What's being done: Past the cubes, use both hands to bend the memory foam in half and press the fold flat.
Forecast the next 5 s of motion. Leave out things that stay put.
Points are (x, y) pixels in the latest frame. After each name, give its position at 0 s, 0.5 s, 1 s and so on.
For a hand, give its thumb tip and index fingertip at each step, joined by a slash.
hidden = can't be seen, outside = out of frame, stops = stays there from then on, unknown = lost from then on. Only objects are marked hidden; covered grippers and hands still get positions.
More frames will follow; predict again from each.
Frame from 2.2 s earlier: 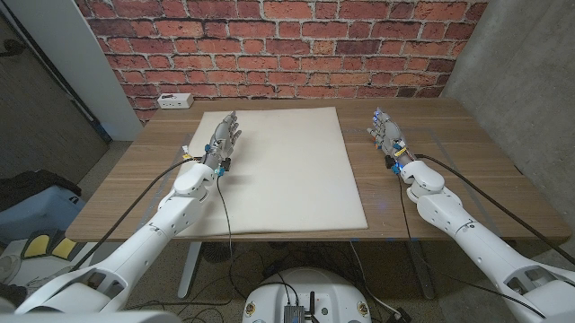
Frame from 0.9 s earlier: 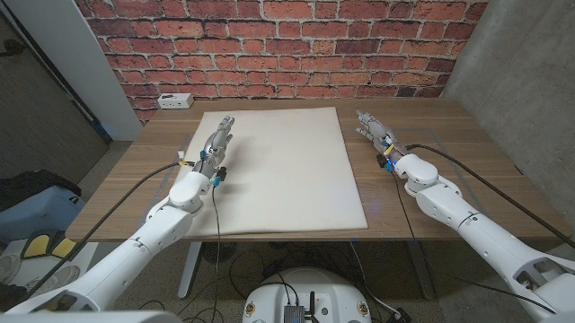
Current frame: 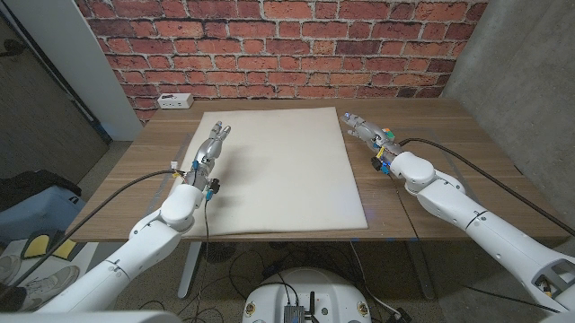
left hand: (229, 127)/(220, 122) (227, 132)/(217, 125) (227, 136)/(214, 126) (228, 140)/(212, 128) (230, 147)/(214, 132) (232, 154)/(216, 138) (234, 161)/(219, 143) (237, 168)/(222, 148) (239, 175)/(225, 153) (239, 183)/(225, 158) (238, 191)/(224, 164)
right hand: (349, 132)/(344, 116) (334, 124)/(341, 118) (328, 130)/(334, 122) (322, 136)/(328, 126) (317, 145)/(323, 133) (312, 153)/(320, 140) (310, 161)/(319, 146) (310, 169)/(318, 152) (311, 178)/(319, 159) (311, 187)/(320, 167) (311, 196)/(321, 174)

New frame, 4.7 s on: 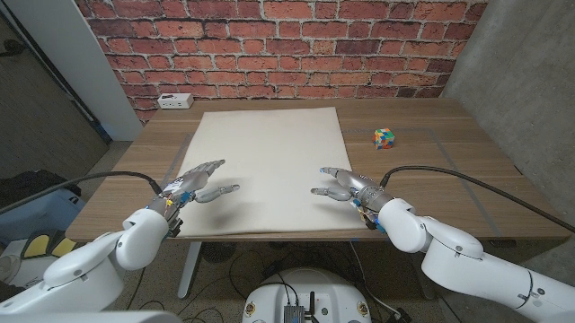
white memory foam sheet: (270, 166) (270, 166) (270, 166) (270, 166) (270, 166) (270, 166) (270, 165) (267, 164) (269, 165) (266, 170) (261, 176)
left hand: (239, 187)/(225, 161) (238, 195)/(224, 166) (236, 204)/(223, 170) (234, 209)/(223, 173) (233, 211)/(223, 173) (232, 212)/(223, 173) (231, 213)/(223, 172) (230, 211)/(222, 170) (231, 209)/(224, 169) (236, 209)/(229, 169) (241, 210)/(234, 170)
right hand: (311, 190)/(321, 170) (312, 200)/(321, 177) (312, 209)/(321, 183) (313, 218)/(321, 188) (316, 224)/(320, 189) (320, 227)/(318, 191) (324, 229)/(314, 195) (324, 224)/(312, 195) (331, 219)/(318, 197) (332, 215)/(320, 201) (331, 211)/(320, 205)

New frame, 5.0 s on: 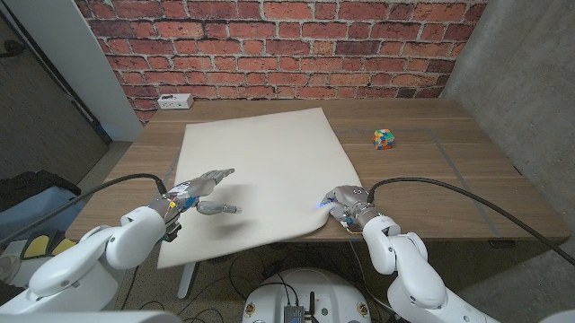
white memory foam sheet: (261, 176) (261, 176) (261, 177) (268, 169) (272, 163) (274, 159) (275, 156) (277, 155) (278, 158) (277, 162) (274, 162)
left hand: (241, 210)/(234, 170) (244, 211)/(237, 169) (247, 213)/(240, 169) (251, 213)/(244, 168) (251, 217)/(248, 172) (245, 220)/(248, 179) (222, 210)/(237, 179) (216, 197)/(227, 181) (217, 193)/(222, 180) (222, 195)/(221, 179) (229, 198)/(222, 177)
right hand: (331, 211)/(320, 205) (329, 204)/(323, 195) (328, 196)/(327, 185) (327, 188)/(329, 175) (327, 181)/(330, 167) (326, 174)/(330, 160) (327, 171)/(332, 158) (333, 176)/(337, 161) (341, 182)/(341, 169) (347, 185)/(347, 172) (349, 189)/(349, 174)

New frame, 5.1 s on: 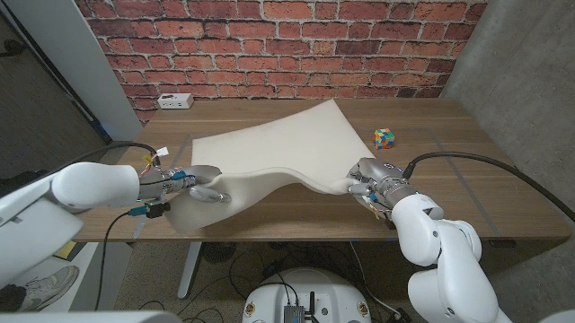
white memory foam sheet: (273, 161) (272, 158) (271, 159) (270, 160) (267, 161) (263, 159) (259, 154) (258, 151) (262, 155) (267, 160) (272, 165)
left hand: (230, 198)/(223, 177) (223, 186)/(217, 168) (215, 190)/(212, 172) (211, 192)/(209, 175) (210, 191)/(207, 174) (211, 188)/(207, 171) (214, 181)/(206, 165) (219, 179)/(208, 161) (216, 183)/(207, 164) (211, 180)/(204, 161) (208, 177)/(201, 158)
right hand: (349, 189)/(349, 175) (348, 177)/(347, 164) (353, 165)/(352, 153) (360, 159)/(360, 147) (360, 159)/(360, 148) (361, 159)/(359, 147) (357, 159)/(353, 144) (353, 157)/(351, 141) (358, 155)/(354, 143) (366, 171)/(364, 157) (374, 184)/(374, 168)

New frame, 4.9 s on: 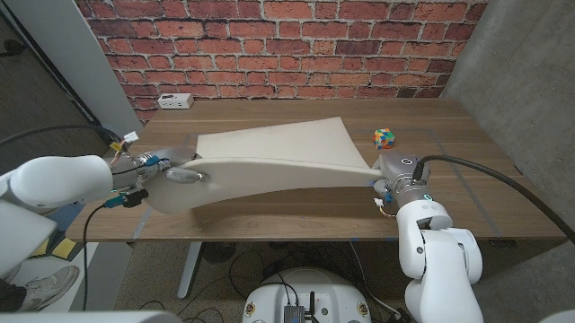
white memory foam sheet: (271, 164) (277, 166) (276, 160) (275, 152) (273, 148) (272, 145) (272, 144) (273, 144) (274, 145) (274, 143) (273, 138)
left hand: (208, 178)/(201, 160) (208, 172)/(199, 152) (208, 162)/(199, 143) (215, 154)/(205, 134) (215, 147)/(206, 129) (214, 140)/(206, 123) (217, 139)/(208, 121) (220, 141)/(210, 122) (210, 140)/(201, 122) (207, 140)/(199, 122) (210, 135)/(202, 119)
right hand: (373, 184)/(372, 169) (379, 185)/(381, 168) (370, 176)/(373, 158) (364, 165)/(368, 146) (363, 158)/(367, 138) (364, 151)/(367, 131) (368, 155)/(367, 135) (374, 160)/(372, 141) (373, 147)/(375, 127) (366, 132)/(369, 111) (358, 123)/(359, 102)

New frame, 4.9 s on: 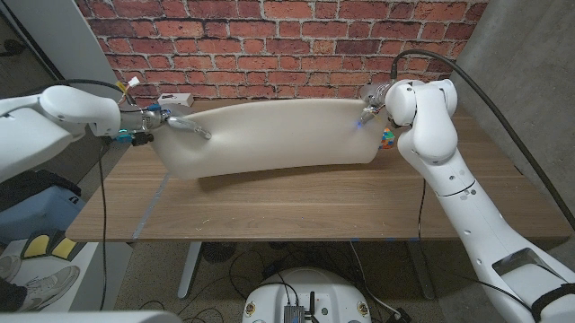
white memory foam sheet: (273, 139) (273, 136) (272, 132) (274, 129) (275, 127) (276, 126) (277, 124) (277, 120) (276, 116) (277, 112) (278, 109)
left hand: (210, 136)/(201, 120) (211, 130)/(203, 116) (210, 126)/(202, 111) (214, 122)/(206, 108) (218, 120)/(210, 107) (222, 118)/(214, 105) (223, 116)/(215, 104) (224, 114)/(216, 103) (224, 111)/(216, 101) (225, 107)/(217, 96) (226, 102)/(219, 89)
right hand: (358, 124)/(359, 103) (355, 120)/(356, 99) (350, 115)/(351, 94) (346, 108)/(348, 90) (342, 104)/(343, 85) (339, 101)/(337, 79) (334, 99)/(332, 73) (330, 91)/(340, 56) (331, 80)/(353, 39) (326, 83)/(344, 48) (315, 97)/(322, 72)

